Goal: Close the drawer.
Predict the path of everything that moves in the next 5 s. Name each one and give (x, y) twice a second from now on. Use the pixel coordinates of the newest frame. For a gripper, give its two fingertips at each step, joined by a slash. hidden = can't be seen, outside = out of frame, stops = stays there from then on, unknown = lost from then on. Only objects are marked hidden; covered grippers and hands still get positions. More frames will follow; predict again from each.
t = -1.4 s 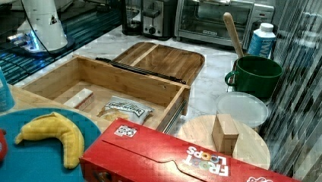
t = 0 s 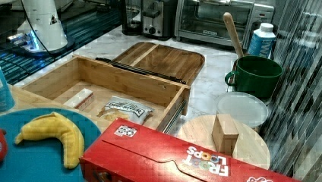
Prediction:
wooden drawer with black handle: (107, 98) (107, 98) (107, 98) (107, 98) (107, 98) (104, 101) (101, 103) (98, 106) (85, 116) (71, 129) (60, 138)
small white and red box: (79, 101) (79, 101) (79, 101) (79, 101) (79, 101) (75, 103) (72, 106) (68, 108) hidden hidden hidden
bag of chips: (124, 113) (124, 113) (124, 113) (124, 113) (124, 113) (121, 116) (118, 119) (115, 122) hidden hidden hidden
black robot gripper: outside outside (158, 33)/(161, 34) (156, 45)/(158, 46) (151, 66)/(154, 66) (145, 70)/(148, 70) (139, 74)/(142, 75) (134, 78)/(136, 79) (125, 88)/(128, 89) (116, 99)/(120, 100) (107, 108)/(111, 109)

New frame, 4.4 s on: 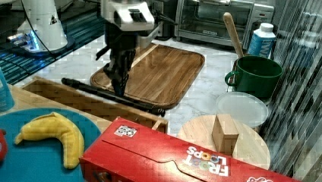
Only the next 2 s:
wooden drawer with black handle: (73, 127) (62, 136) (51, 145) stops
black robot gripper: (118, 97)/(121, 98) (109, 106)/(112, 107) (100, 115)/(104, 116) stops

